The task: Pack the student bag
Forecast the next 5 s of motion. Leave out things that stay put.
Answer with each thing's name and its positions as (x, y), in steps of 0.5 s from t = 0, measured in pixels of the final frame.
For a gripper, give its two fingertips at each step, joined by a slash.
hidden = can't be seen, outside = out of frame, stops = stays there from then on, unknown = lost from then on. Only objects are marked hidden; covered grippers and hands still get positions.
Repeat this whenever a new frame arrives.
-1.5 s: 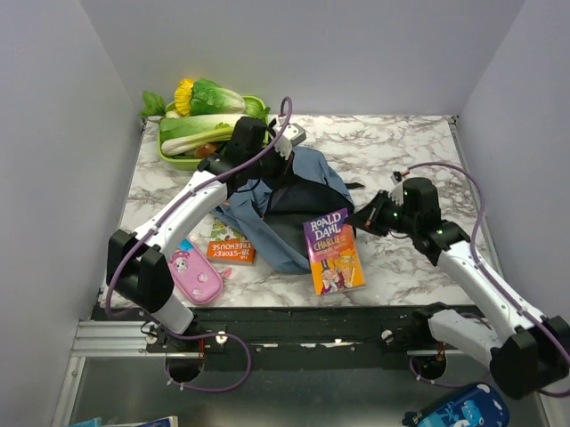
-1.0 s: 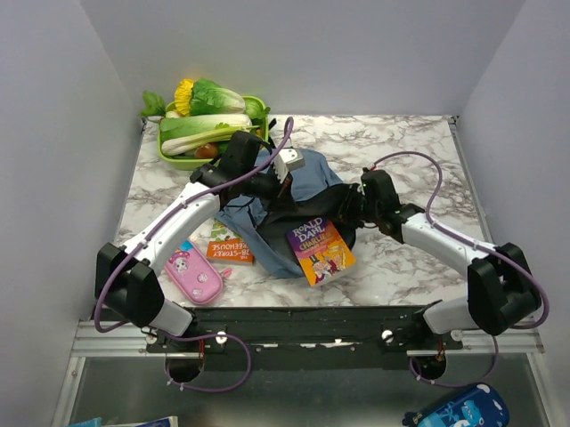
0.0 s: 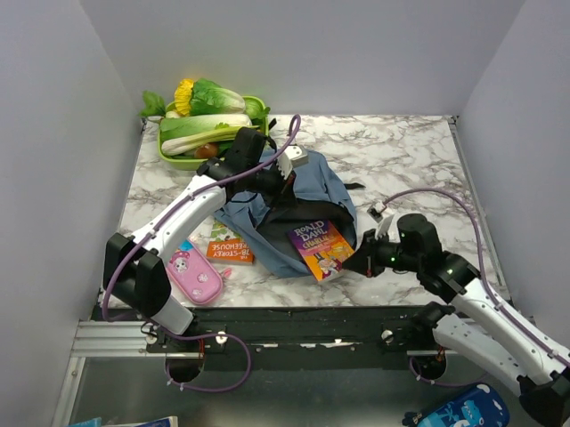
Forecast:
blue backpack: (287, 212) (286, 210) (285, 209) (286, 205) (287, 204) (288, 206) (288, 207) (291, 209) (299, 213) stops
purple and orange Roald Dahl book: (323, 249) (319, 238) (314, 226) (311, 214) (313, 214) (319, 221) (320, 224) (323, 227) (331, 228) stops
robot's left gripper: (299, 205)/(299, 205) (299, 202)/(299, 202) (299, 203)/(299, 203) (302, 208)/(302, 208) (301, 210)/(301, 210) (301, 208)/(301, 208) (302, 207)/(302, 207) (304, 208)/(304, 208) (316, 207)/(316, 207) (309, 211)/(309, 211) (307, 212)/(307, 212)
robot's right gripper: (342, 265)/(342, 265) (334, 285)/(334, 285) (321, 255)/(321, 255) (308, 242)/(314, 241) (317, 220)/(327, 217) (343, 224)/(372, 220) (335, 216)/(360, 197) (347, 187)/(347, 187) (358, 194)/(376, 173) (347, 225)/(358, 197) (349, 195)/(349, 195)

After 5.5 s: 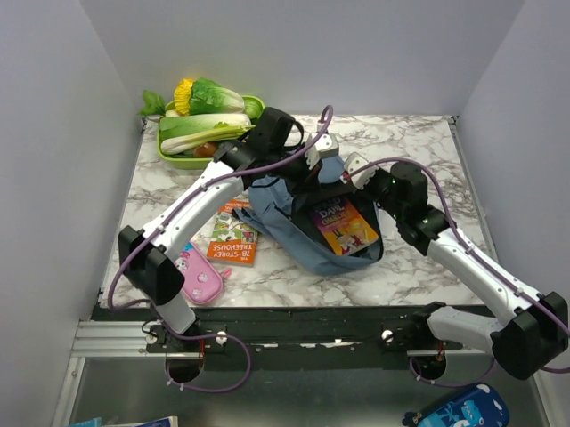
blue backpack: (313, 213) (340, 203) (353, 200) (354, 200) stops
purple and orange Roald Dahl book: (342, 225) (365, 216) (375, 214) (375, 214) (375, 214) (375, 214) (375, 216) (375, 216) (377, 217) stops
black Treehouse book: hidden hidden (301, 201) (301, 201) (301, 201) (301, 201) (301, 201) (301, 201) (297, 216) (292, 233) (292, 240)
orange Treehouse book: (235, 232) (235, 232) (235, 232) (235, 232) (235, 232) (235, 232) (235, 232) (235, 232) (227, 245) (218, 258) (215, 262)
pink pencil case: (191, 270) (191, 270) (191, 270) (191, 270) (191, 270) (191, 270) (191, 270) (191, 270) (176, 276) (161, 282) (156, 285)
robot's left gripper: (320, 190)/(320, 190) (350, 157)/(350, 157) (343, 170)/(343, 170) (350, 167)/(350, 167) stops
robot's right gripper: (367, 169)/(367, 169) (411, 136)/(411, 136) (355, 177)/(384, 158) (288, 259)/(300, 236) (272, 240)/(285, 223) (275, 206)/(284, 198) (279, 205)/(287, 197) (281, 208)/(292, 197) (289, 201)/(289, 201) (286, 219)/(286, 219) (295, 238)/(295, 238)

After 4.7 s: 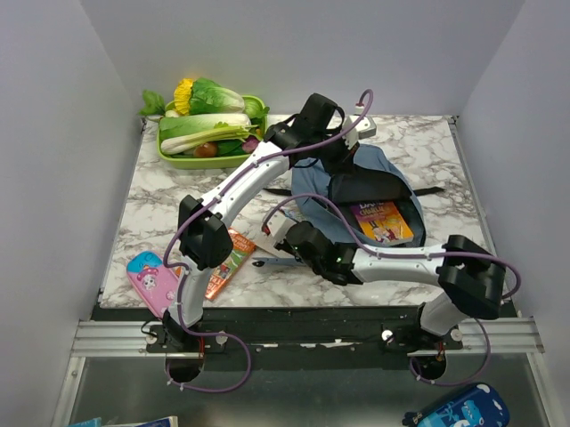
black Treehouse book: (290, 238) (293, 240) (296, 243) (297, 244) (297, 244) (297, 244) (292, 237) (284, 234) (322, 218) (350, 211) (354, 212)
robot's right gripper: (288, 230)/(288, 230) (294, 238)/(294, 238) (289, 251)/(292, 245) (292, 259)/(299, 245) (292, 252)/(298, 242) (293, 245)/(297, 239) (291, 230)/(291, 230) (298, 212)/(298, 212) (356, 191)/(356, 191) (370, 191)/(370, 191) (359, 206)/(366, 201)

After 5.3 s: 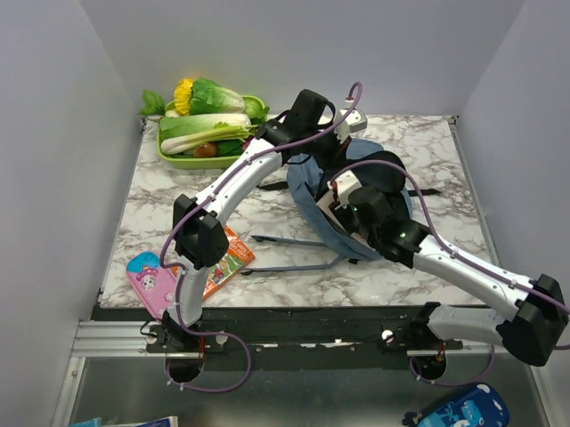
blue backpack: (350, 199) (350, 199) (350, 199) (349, 199) (342, 206) (338, 211) (339, 211) (337, 205) (337, 198) stops
black Treehouse book: (355, 212) (356, 212) (357, 212) (358, 213) (360, 220) (360, 225) (359, 225) (354, 218) (348, 209) stops
robot's right gripper: (346, 212)/(363, 200) (365, 188)/(369, 186) (360, 183)/(360, 183) (346, 191)/(346, 191) (359, 193)/(359, 193) (377, 198)/(377, 198) (395, 241)/(395, 241) (389, 247)/(389, 247) (363, 216)/(373, 220) (286, 258)/(303, 242) (231, 258)/(244, 238)

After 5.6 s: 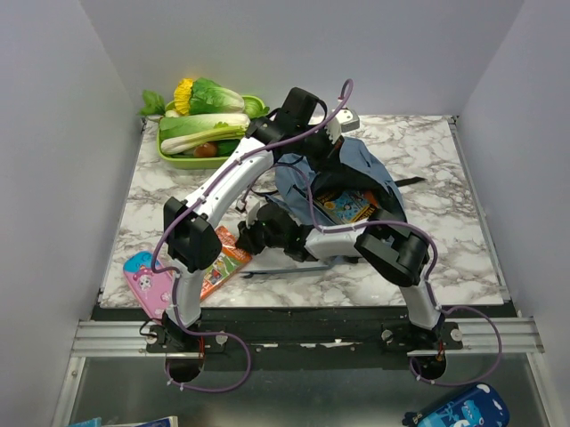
orange Treehouse book: (211, 262) (236, 258) (261, 254) (260, 254) (260, 256) (261, 260) (262, 263) (264, 264) (265, 266) (266, 269) (261, 270)
robot's right gripper: (235, 246)/(237, 245) (266, 247)/(266, 247) (288, 261)/(306, 247) (257, 246)/(271, 221) (255, 254)/(262, 228) (265, 262)/(270, 240) (270, 260)/(280, 236) (273, 246)/(274, 245) (286, 257)/(286, 257) (286, 282)/(302, 264) (291, 278)/(295, 274)

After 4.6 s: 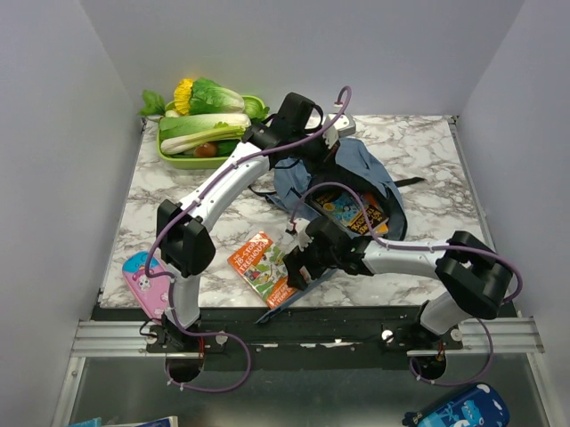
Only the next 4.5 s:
orange Treehouse book: (266, 270) (260, 270) (279, 254) (314, 231) (386, 223) (395, 228) (405, 244) (415, 270) stops
robot's right gripper: (288, 284)/(304, 266) (292, 274)/(292, 274) (305, 261)/(305, 261) (337, 229)/(337, 229) (390, 178)/(390, 178) (379, 179)/(379, 179) (371, 146)/(371, 146) (377, 197)/(409, 202) (397, 231)/(423, 248) (415, 258)/(436, 281)

